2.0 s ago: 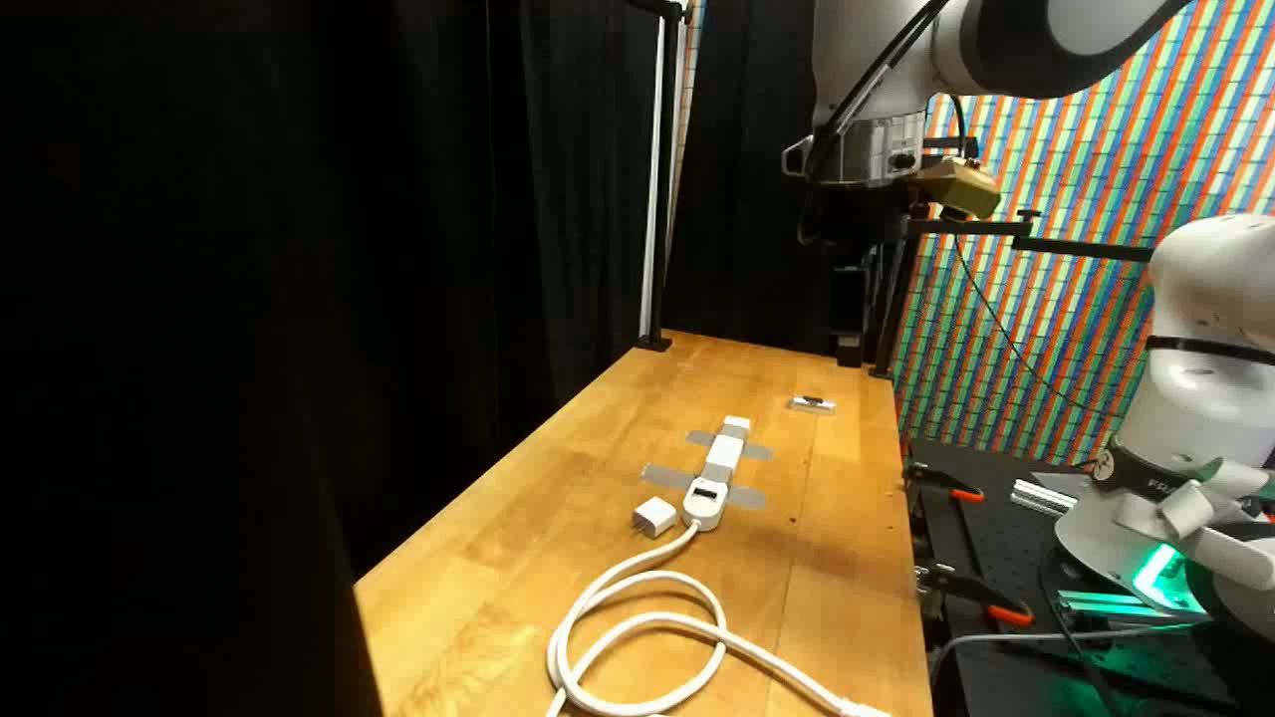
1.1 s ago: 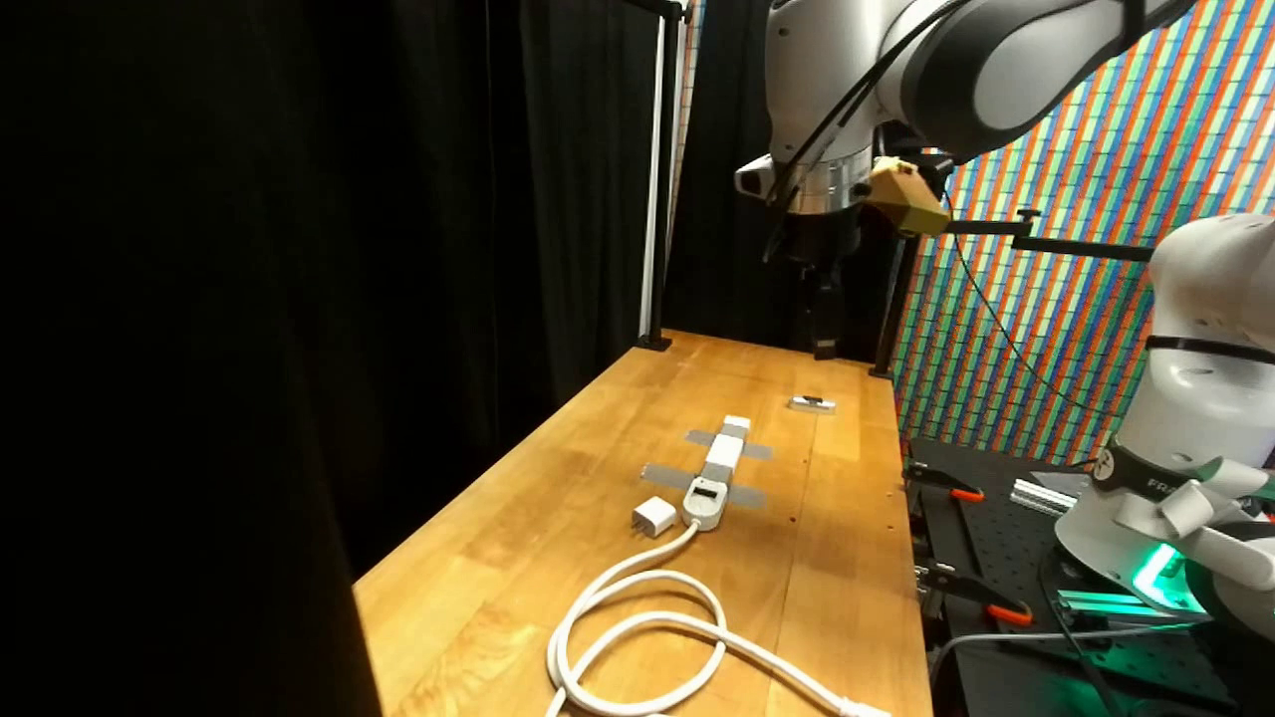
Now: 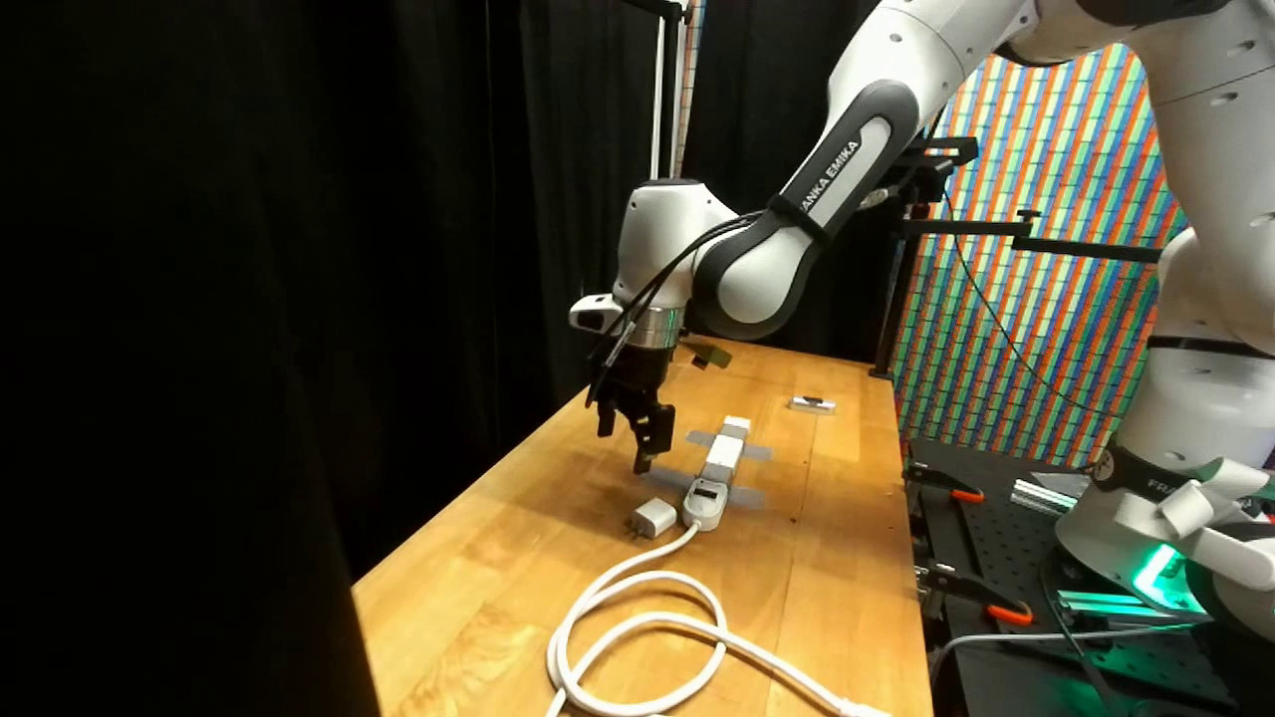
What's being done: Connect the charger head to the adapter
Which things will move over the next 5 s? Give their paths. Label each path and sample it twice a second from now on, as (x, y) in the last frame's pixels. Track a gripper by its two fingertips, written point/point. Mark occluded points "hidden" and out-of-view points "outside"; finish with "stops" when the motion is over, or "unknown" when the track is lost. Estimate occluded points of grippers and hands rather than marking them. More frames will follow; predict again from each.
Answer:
white charger head: (653, 516) (653, 516) (653, 516) (653, 516) (653, 516) (653, 516) (652, 515) (653, 495) (655, 460) hidden hidden
gripper: (604, 436)/(640, 470) (617, 492)/(675, 513) (656, 478)/(717, 483) (645, 477)/(700, 492) (636, 483)/(685, 507) (635, 491)/(678, 520) (647, 508)/(668, 523) (650, 500)/(673, 513) (650, 408)/(673, 419) (686, 359)/(706, 370) (729, 367)/(748, 378)

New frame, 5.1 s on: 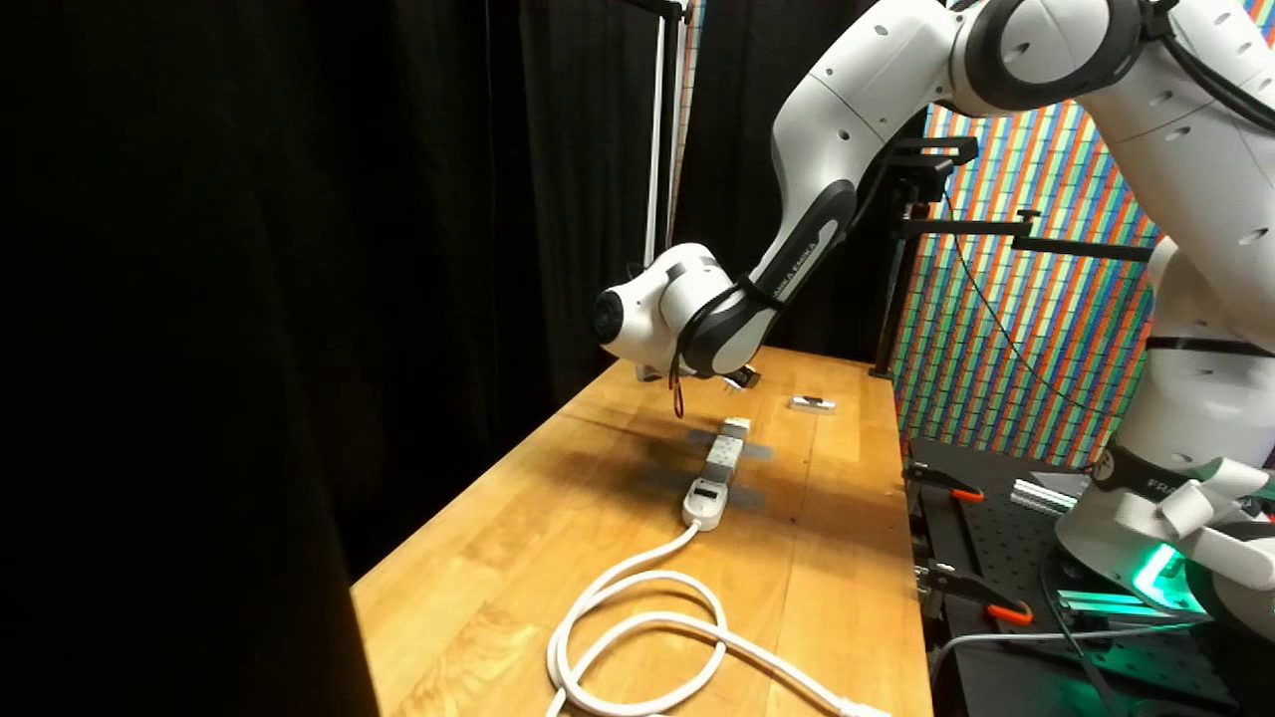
gripper: (735, 366)/(754, 377) (747, 379)/(764, 391) (745, 385)/(763, 397) (732, 379)/(750, 390) (723, 377)/(743, 385) (725, 379)/(746, 385) (729, 391)/(750, 397) stops

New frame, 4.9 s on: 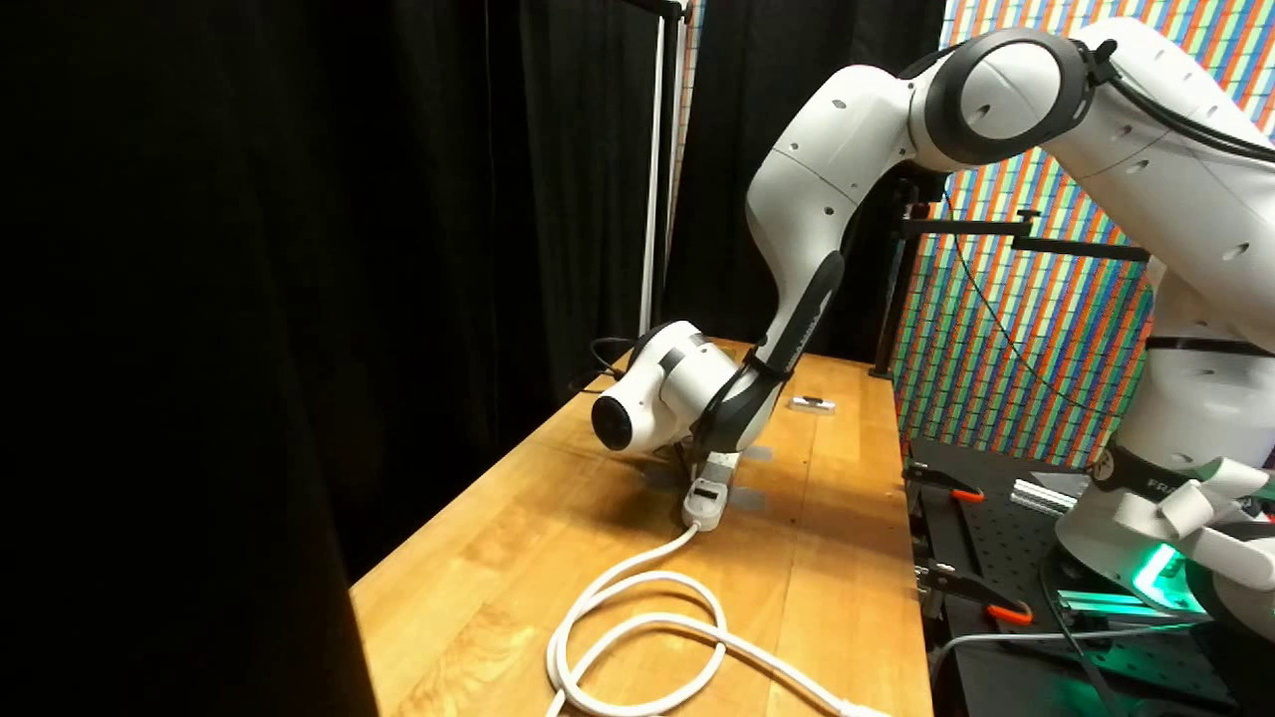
white charger head: hidden hidden hidden (721, 408) (706, 428) (711, 426) (715, 415) (719, 425) (718, 433) stops
gripper: (720, 393)/(743, 399) (726, 407)/(749, 412) (735, 417)/(759, 423) (715, 390)/(738, 402) (690, 423)/(711, 436) (700, 407)/(722, 421) (706, 405)/(730, 415) (710, 417)/(735, 424) (708, 429)/(734, 435) stops

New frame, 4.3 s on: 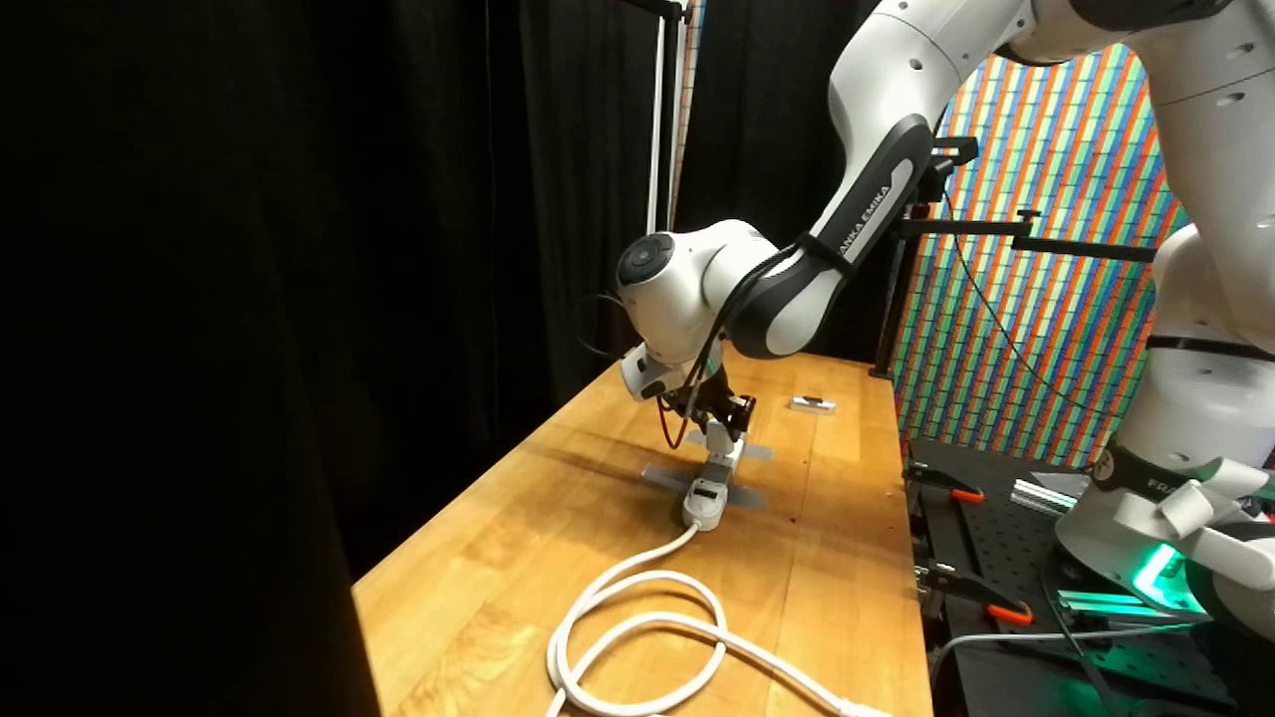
gripper: (707, 429)/(733, 435) (707, 429)/(734, 435) (710, 429)/(737, 434) (710, 429)/(736, 435) (711, 429)/(737, 436) (712, 429)/(738, 437) (712, 429)/(738, 437) (711, 429)/(738, 437) (707, 454)/(734, 462) (707, 454)/(739, 463) (713, 439)/(764, 455)

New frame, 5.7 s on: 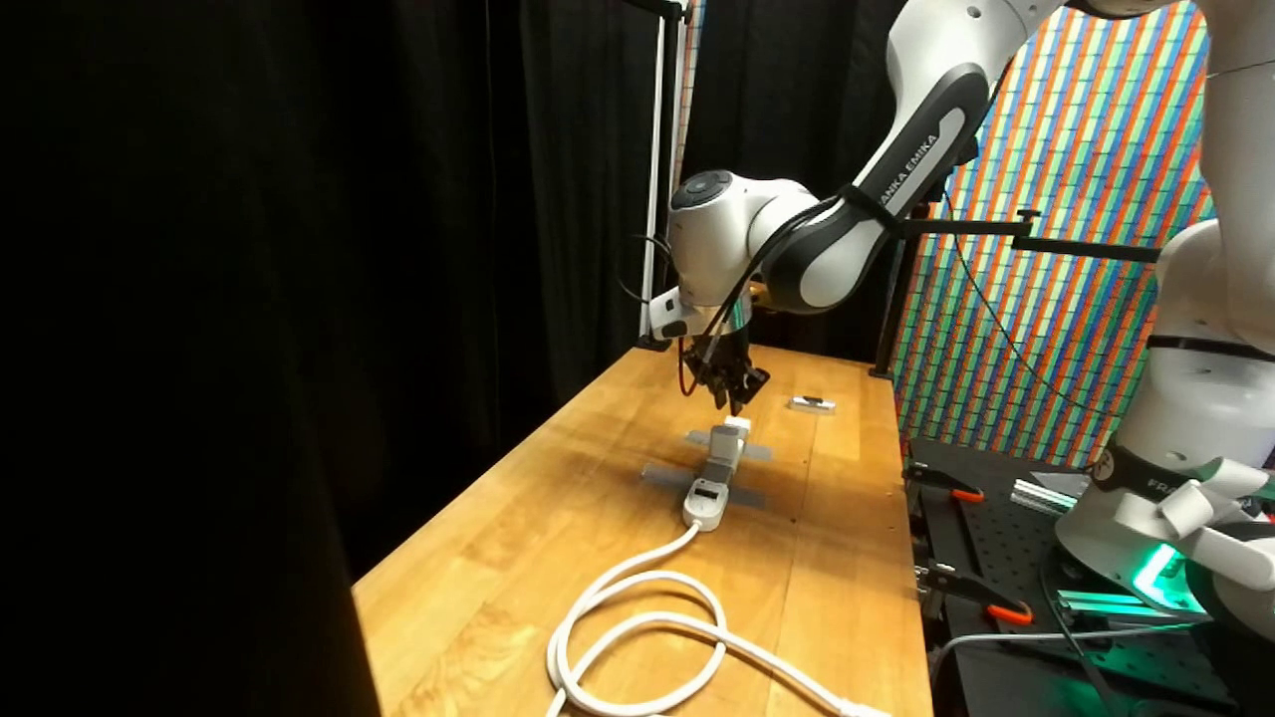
gripper: (720, 404)/(736, 411) (711, 411)/(715, 412) (720, 424)/(724, 425) (718, 425)/(722, 426) (717, 425)/(721, 427) (727, 429)/(732, 431) (741, 436)/(745, 438) (729, 413)/(733, 416) (720, 427)/(725, 429) stops

